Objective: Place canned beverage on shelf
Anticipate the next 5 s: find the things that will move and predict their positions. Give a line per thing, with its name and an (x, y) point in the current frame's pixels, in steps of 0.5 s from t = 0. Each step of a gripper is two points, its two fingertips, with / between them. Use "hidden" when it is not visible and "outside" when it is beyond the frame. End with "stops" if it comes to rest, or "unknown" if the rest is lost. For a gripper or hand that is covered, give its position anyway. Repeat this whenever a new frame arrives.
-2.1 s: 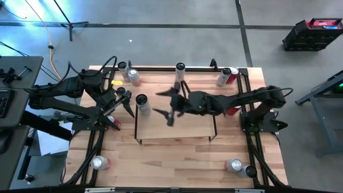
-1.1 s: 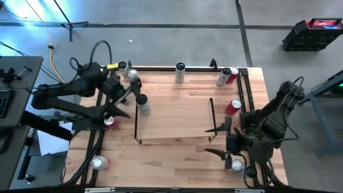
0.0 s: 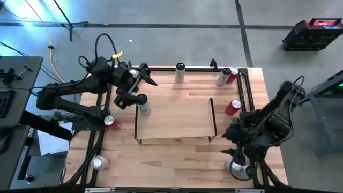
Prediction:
tall silver can with black lid: (247, 172) (247, 172) (247, 172) hidden hidden hidden hidden hidden hidden hidden (223, 176)
robot's left gripper: (157, 86)/(146, 102) (158, 87)/(148, 103) (160, 89)/(150, 105) (160, 89)/(150, 105) (161, 91)/(151, 106) (161, 92)/(152, 107) (161, 92)/(152, 107) (161, 94)/(152, 109) stops
robot's right gripper: (222, 151)/(223, 138) (241, 155)/(246, 144) (244, 165)/(250, 154) (243, 168)/(249, 156) (246, 177)/(248, 164) (247, 179)/(249, 166) (250, 178)/(253, 165) (249, 180)/(253, 168) (249, 178)/(252, 168) (247, 185)/(248, 174) (226, 180)/(226, 169)

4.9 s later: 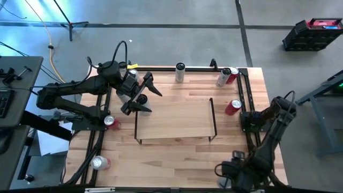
tall silver can with black lid: (228, 181) (206, 156) (194, 128) (194, 116) (198, 114) (204, 113) (203, 110) (203, 109) (203, 110) (203, 118) (202, 119)
robot's left gripper: (162, 96)/(152, 111) (158, 94)/(148, 109) (147, 90)/(136, 106) (147, 84)/(138, 99) (147, 87)/(138, 102) (147, 88)/(138, 104) (159, 103)/(149, 120) (172, 121)/(164, 138) (177, 127)/(178, 144) (190, 126)/(194, 141) (189, 117)/(196, 130)
robot's right gripper: (231, 182)/(231, 170) (211, 163)/(208, 151) (202, 119)/(201, 107) (194, 107)/(191, 96) (200, 116)/(198, 105) (210, 115)/(208, 104) (210, 113)/(208, 102) (210, 113)/(208, 102) (210, 114)/(209, 103) (211, 121)/(209, 109) (211, 121)/(209, 109)

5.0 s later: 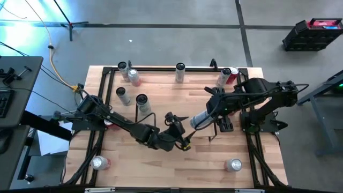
tall silver can with black lid: (202, 119) (200, 120) (198, 121) (196, 122) (196, 122) (197, 124) (194, 124) (192, 121) (189, 118) (187, 120) (186, 123)
robot's left gripper: (189, 117)/(196, 130) (193, 118)/(199, 130) (195, 116)/(200, 126) (196, 114)/(202, 126) (196, 117)/(201, 126) (197, 121)/(202, 130) (195, 122)/(199, 131) (190, 120)/(196, 127) (187, 116)/(194, 124) (187, 117)/(194, 125) (187, 119)/(194, 128)
robot's right gripper: (211, 121)/(209, 109) (210, 121)/(208, 110) (206, 122)/(204, 110) (204, 123)/(202, 112) (205, 123)/(202, 112) (206, 123)/(203, 109) (204, 113)/(202, 98) (200, 107)/(201, 91) (200, 107)/(201, 91) (204, 115)/(202, 100) (202, 120)/(201, 107)

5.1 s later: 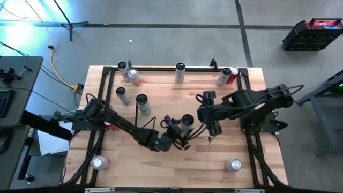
tall silver can with black lid: (186, 124) (184, 124) (182, 124) (181, 124) (182, 124) (181, 124) (179, 124) (171, 121) (166, 120) (162, 121) (160, 120)
robot's left gripper: (187, 118)/(194, 128) (185, 118)/(192, 128) (181, 115)/(189, 127) (179, 116)/(187, 129) (178, 118)/(184, 132) (174, 116)/(180, 130) (163, 107)/(168, 123) (156, 100)/(161, 116) (154, 99)/(159, 115) (147, 94)/(150, 111) (146, 94)/(149, 111)
robot's right gripper: (201, 121)/(199, 108) (198, 122)/(197, 109) (198, 122)/(198, 109) (199, 122)/(200, 110) (194, 124)/(195, 112) (189, 125)/(191, 113) (184, 126)/(185, 114) (174, 125)/(174, 112) (167, 125)/(167, 112) (163, 125)/(163, 112) (159, 124)/(160, 111)

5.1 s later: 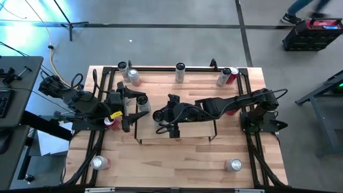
tall silver can with black lid: (159, 120) (158, 120) (158, 121) (158, 121) (158, 121) (157, 121) (154, 122) (152, 123) (151, 123) (150, 124) (147, 125)
robot's left gripper: (146, 94)/(149, 112) (146, 96)/(149, 113) (146, 96)/(149, 113) (146, 96)/(149, 113) (145, 94)/(147, 111) (138, 89)/(140, 106) stops
robot's right gripper: (159, 124)/(159, 111) (157, 125)/(157, 112) (155, 124)/(155, 111) (161, 121)/(161, 107) (173, 124)/(173, 112) (165, 123)/(165, 115) (159, 124)/(159, 116) (156, 125)/(155, 117) (161, 124)/(160, 116) (157, 128)/(156, 121) (151, 128)/(151, 120)

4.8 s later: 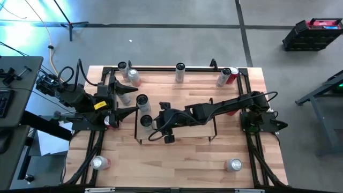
robot's left gripper: (138, 90)/(140, 107) (139, 91)/(140, 108) (139, 91)/(140, 108) (139, 91)/(139, 109) (139, 91)/(139, 109) (139, 91)/(140, 109) (139, 91)/(140, 109) (139, 92)/(140, 110) (139, 93)/(140, 110) (139, 92)/(140, 109) (140, 97)/(139, 116)
robot's right gripper: (154, 129)/(153, 121) (156, 127)/(155, 120) (154, 130)/(155, 123) (153, 133)/(154, 125) (150, 130)/(152, 123) (150, 132)/(150, 125) (150, 131)/(151, 124) (151, 129)/(152, 122) (170, 114)/(172, 107) (181, 92)/(186, 82) (177, 98)/(181, 85)

